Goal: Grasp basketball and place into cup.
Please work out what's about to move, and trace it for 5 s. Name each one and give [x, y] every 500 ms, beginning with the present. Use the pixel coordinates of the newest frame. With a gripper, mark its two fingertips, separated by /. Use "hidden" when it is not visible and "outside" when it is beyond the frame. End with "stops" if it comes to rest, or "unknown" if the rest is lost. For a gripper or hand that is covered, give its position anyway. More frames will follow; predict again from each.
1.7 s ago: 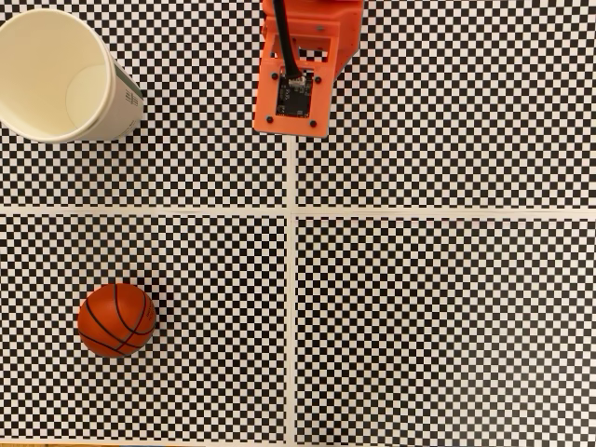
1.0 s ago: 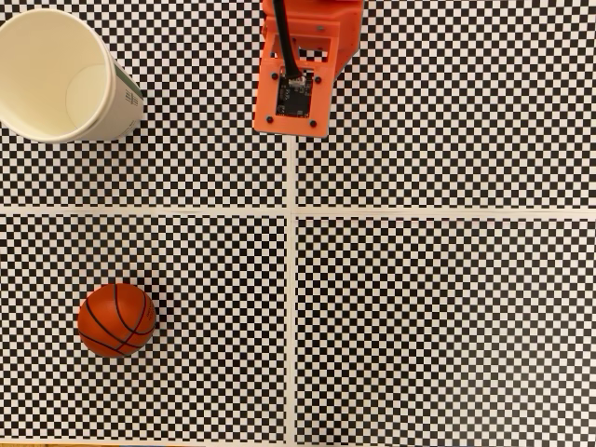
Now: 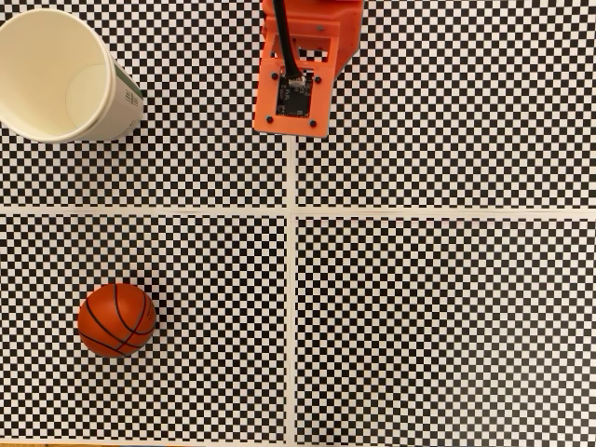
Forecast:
orange robot gripper: [300, 104]/[313, 105] [300, 102]/[313, 103] [300, 100]/[313, 101] [279, 143]/[295, 146] [244, 218]/[264, 223] [198, 252]/[229, 265] [153, 286]/[194, 306] [113, 313]/[165, 339] [98, 306]/[159, 338] [89, 304]/[156, 339] [85, 304]/[156, 342]

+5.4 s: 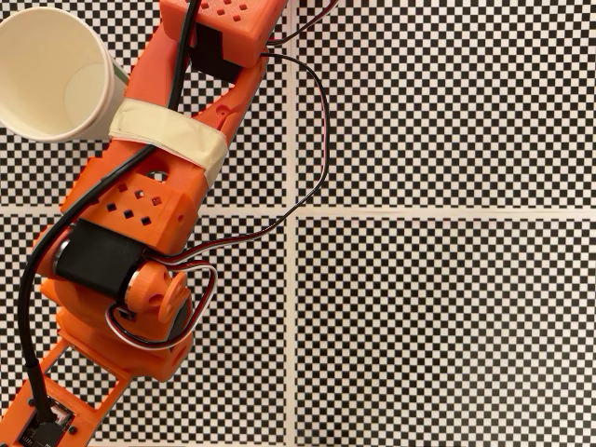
small orange basketball: hidden hidden hidden hidden [116, 321] [116, 321] hidden [86, 245] [74, 94] [39, 33] [16, 27]
orange robot gripper: [84, 305]/[156, 345] [84, 305]/[155, 343] [84, 304]/[154, 341] [85, 303]/[154, 339] [85, 303]/[151, 338] [82, 304]/[144, 338] [71, 291]/[142, 333] [36, 225]/[131, 284] [20, 84]/[115, 144] [0, 21]/[64, 84] [0, 7]/[33, 71]

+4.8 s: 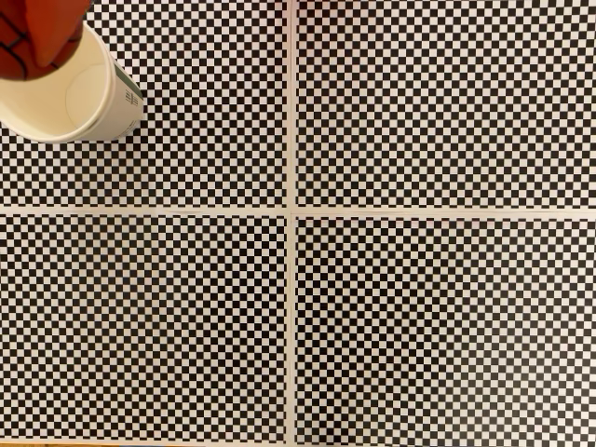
small orange basketball: [22, 23] [8, 33] [7, 48] [17, 60] [14, 65] [15, 66] [31, 72] [86, 98] hidden hidden [85, 96]
orange robot gripper: [0, 5]/[43, 67] [0, 11]/[19, 76] [0, 24]/[22, 88] [0, 37]/[37, 99] [0, 44]/[33, 107] [0, 44]/[38, 112] [0, 37]/[42, 114] [4, 41]/[59, 122] [23, 98]/[152, 167] [108, 86]/[260, 124] [193, 74]/[368, 81]

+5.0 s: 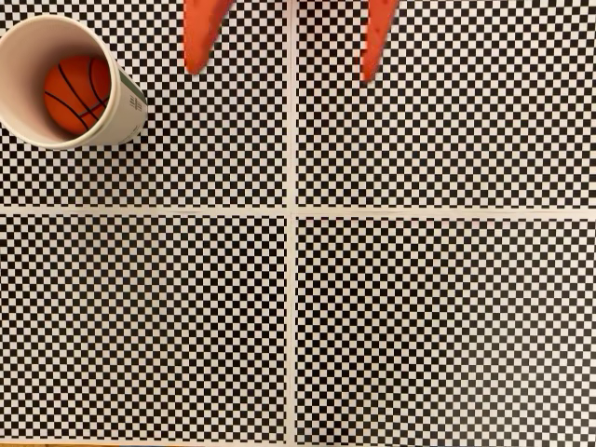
orange robot gripper: [193, 74]/[368, 81] [242, 180]/[361, 183] [273, 184]/[356, 183] [295, 141]/[331, 141] [296, 107]/[310, 109] [291, 104]/[304, 106] stops

